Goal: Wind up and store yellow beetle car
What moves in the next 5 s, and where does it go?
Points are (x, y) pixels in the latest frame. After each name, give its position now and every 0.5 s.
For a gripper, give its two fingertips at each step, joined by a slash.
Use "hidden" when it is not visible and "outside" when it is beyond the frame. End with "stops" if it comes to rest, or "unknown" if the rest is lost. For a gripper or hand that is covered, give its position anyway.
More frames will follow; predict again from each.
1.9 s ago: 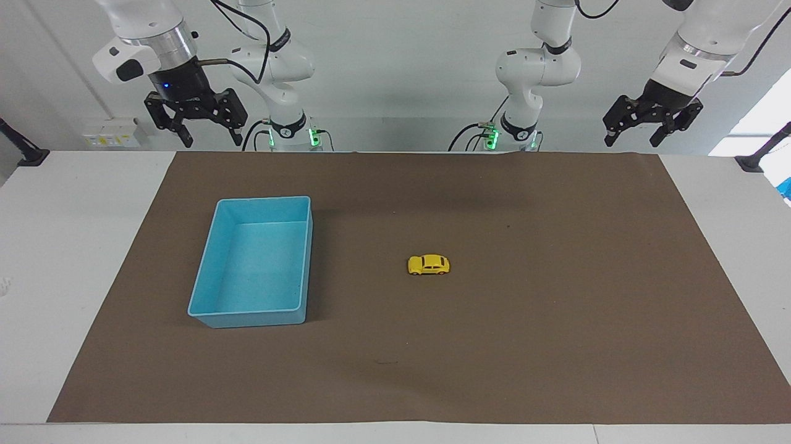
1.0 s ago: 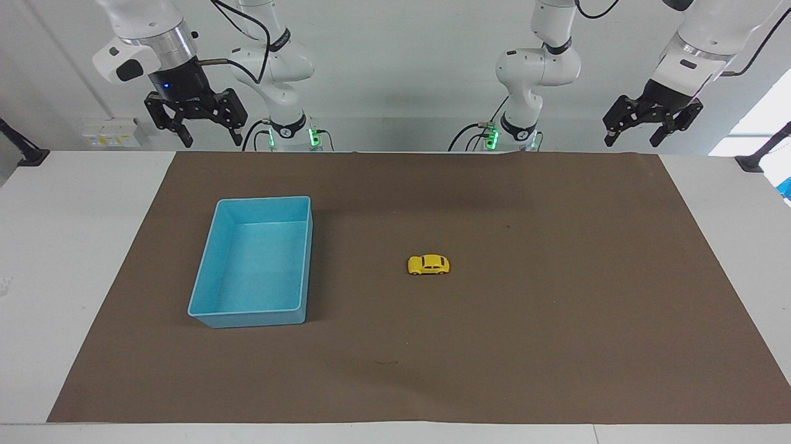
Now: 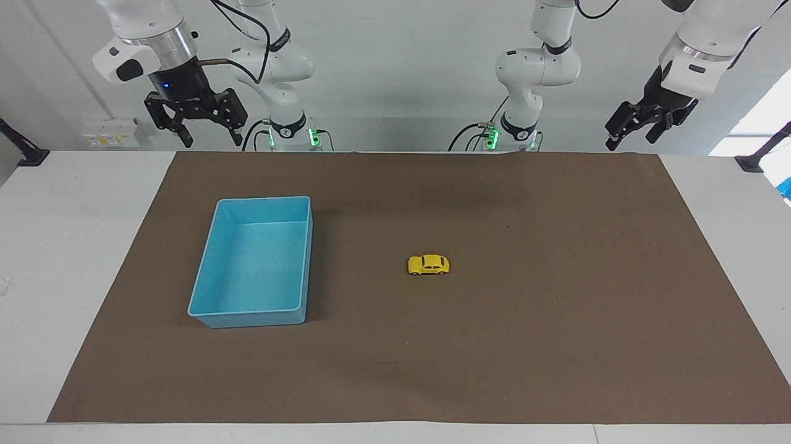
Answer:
robot's left gripper: (613, 146)/(651, 140) (617, 152)/(643, 135) (621, 156)/(633, 131) (619, 167)/(616, 136) (603, 187)/(589, 156) (582, 203)/(568, 173) (562, 230)/(544, 200) (520, 252)/(504, 222) (483, 269)/(469, 240) (448, 277)/(436, 249) (430, 274)/(420, 246)

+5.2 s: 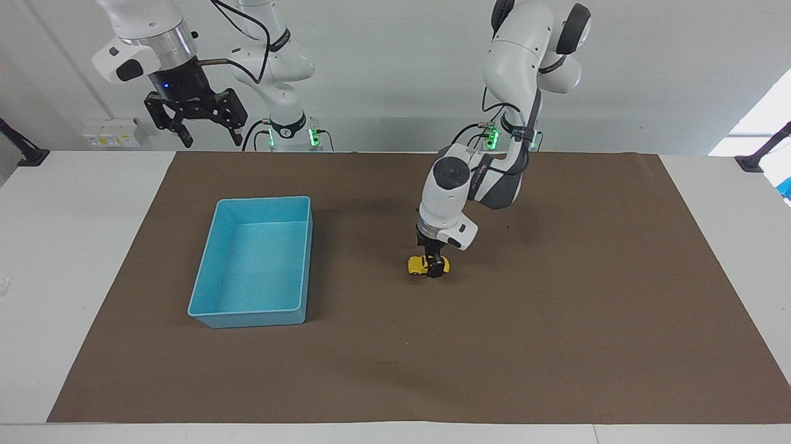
yellow beetle toy car: (429, 264) (429, 264) (429, 264) (428, 263) (429, 263) (438, 263) (451, 263) (457, 263) (460, 263) (421, 264) (354, 266)
robot's left gripper: (430, 274)/(421, 246) (431, 271)/(425, 242) (433, 273)/(426, 245) (431, 268)/(428, 254) (431, 268)/(429, 254) (439, 269)/(437, 255) (453, 269)/(450, 255) (460, 270)/(457, 256) (466, 273)/(462, 253) (476, 276)/(469, 246) (477, 276)/(469, 246)

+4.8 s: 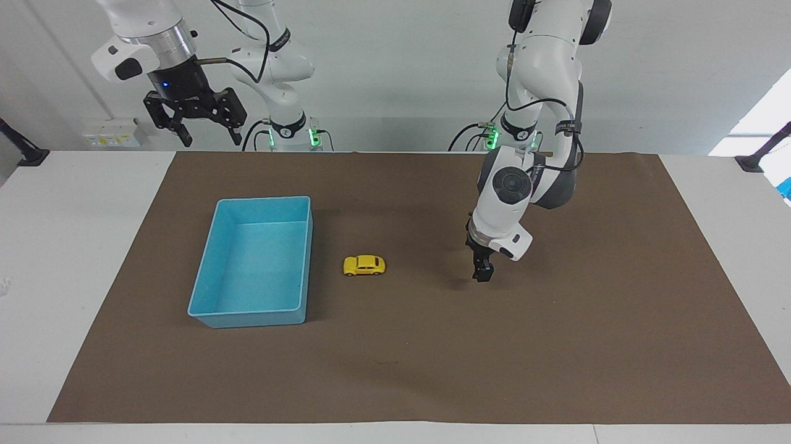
yellow beetle toy car: (365, 265) (340, 266) (334, 266) stops
robot's left gripper: (476, 276)/(469, 246) (478, 277)/(471, 246) (489, 276)/(484, 245) (509, 270)/(503, 239) (534, 248)/(534, 218) (566, 238)/(574, 212) (590, 229)/(607, 208) (590, 213)/(619, 200) (602, 190)/(639, 187) (615, 171)/(653, 168) (617, 158)/(656, 155)
robot's right gripper: (191, 143)/(237, 142) (185, 141)/(233, 136) (201, 148)/(248, 132) (226, 161)/(264, 137) (242, 177)/(267, 147) (281, 203)/(297, 170) (305, 231)/(317, 197) (318, 244)/(325, 210) (327, 254)/(332, 221) (331, 262)/(336, 231) (336, 266)/(339, 236)

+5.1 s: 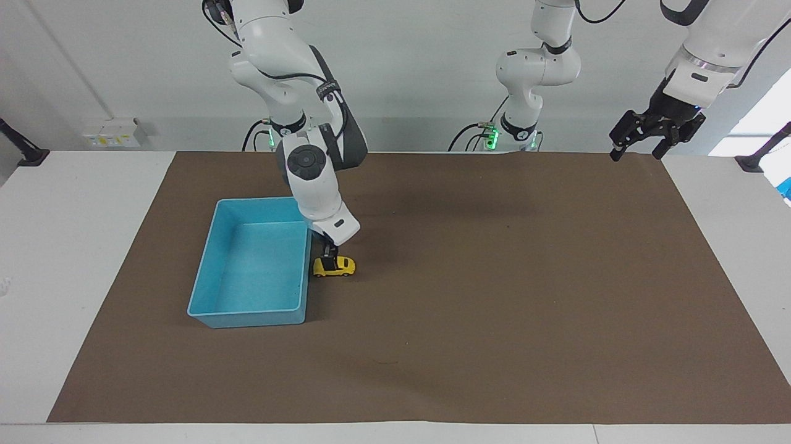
yellow beetle toy car: (334, 266) (334, 266) (334, 266) (335, 265) (337, 264) (334, 263) (324, 254) (312, 250) (288, 246) (265, 242) (258, 241)
robot's right gripper: (334, 267)/(338, 238) (331, 271)/(334, 241) (333, 275)/(335, 249) (334, 270)/(335, 256) (336, 271)/(337, 257) (334, 270)/(335, 255) (326, 259)/(328, 244) (299, 255)/(302, 239) (279, 251)/(281, 234) (258, 249)/(260, 234) (258, 248)/(260, 233)

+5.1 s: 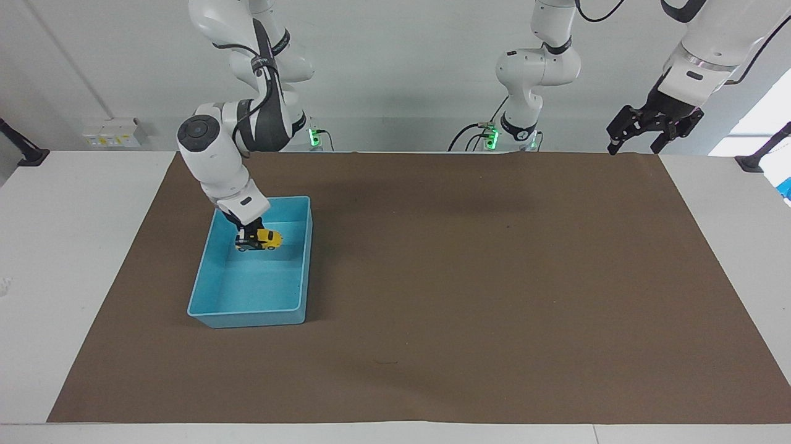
yellow beetle toy car: (258, 241) (257, 250) (260, 253) stops
robot's right gripper: (256, 250)/(259, 236) (256, 255)/(259, 241) (259, 261)/(262, 247) (260, 263)/(263, 249) (260, 264)/(263, 247) (258, 268)/(263, 240) (252, 267)/(258, 238) (242, 261)/(249, 231) (232, 254)/(241, 223) (210, 237)/(227, 205) (200, 224)/(229, 194)

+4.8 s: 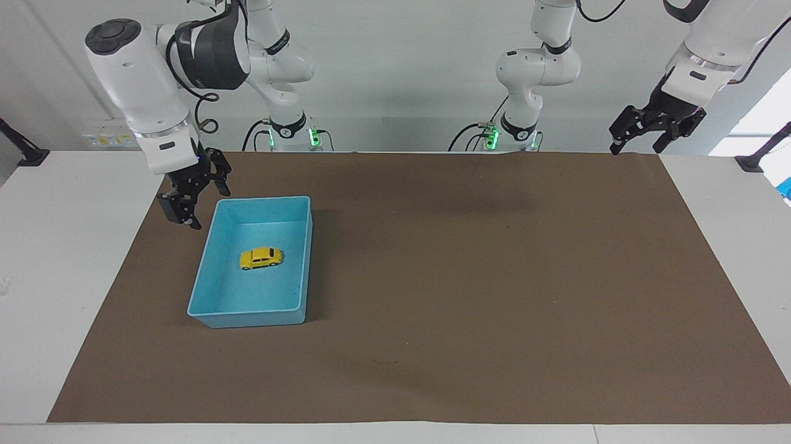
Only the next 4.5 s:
robot's right gripper: (197, 227)/(224, 196) (196, 216)/(231, 189) (187, 188)/(232, 169) (191, 175)/(238, 164) (195, 149)/(241, 148) (191, 146)/(236, 148) stops

